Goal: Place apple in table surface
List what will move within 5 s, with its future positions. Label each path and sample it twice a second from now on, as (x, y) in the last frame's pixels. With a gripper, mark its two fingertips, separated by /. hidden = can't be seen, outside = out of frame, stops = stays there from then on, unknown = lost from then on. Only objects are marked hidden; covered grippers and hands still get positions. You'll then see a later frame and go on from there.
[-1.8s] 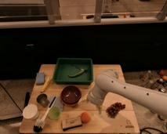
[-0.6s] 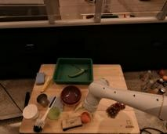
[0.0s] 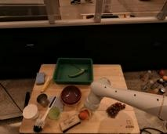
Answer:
red apple: (84, 115) (89, 110) (94, 104) (98, 101) (100, 100) (100, 101) (98, 103) (94, 108) (92, 111) (91, 113) (90, 113)
robot's right gripper: (86, 117)/(84, 116) (90, 112)/(89, 111) (94, 106)/(93, 105) (97, 101)/(96, 101) (98, 100)/(97, 100) (99, 102)/(97, 102) (96, 105)/(95, 105) (92, 109)/(90, 109) (92, 114)/(88, 114) (97, 117)/(83, 114) (100, 117)/(81, 113)

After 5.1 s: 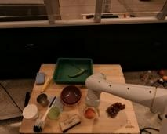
robot's right gripper: (100, 117)/(81, 113) (101, 115)/(83, 111) (105, 108)/(86, 103) (105, 105)/(87, 100) stops

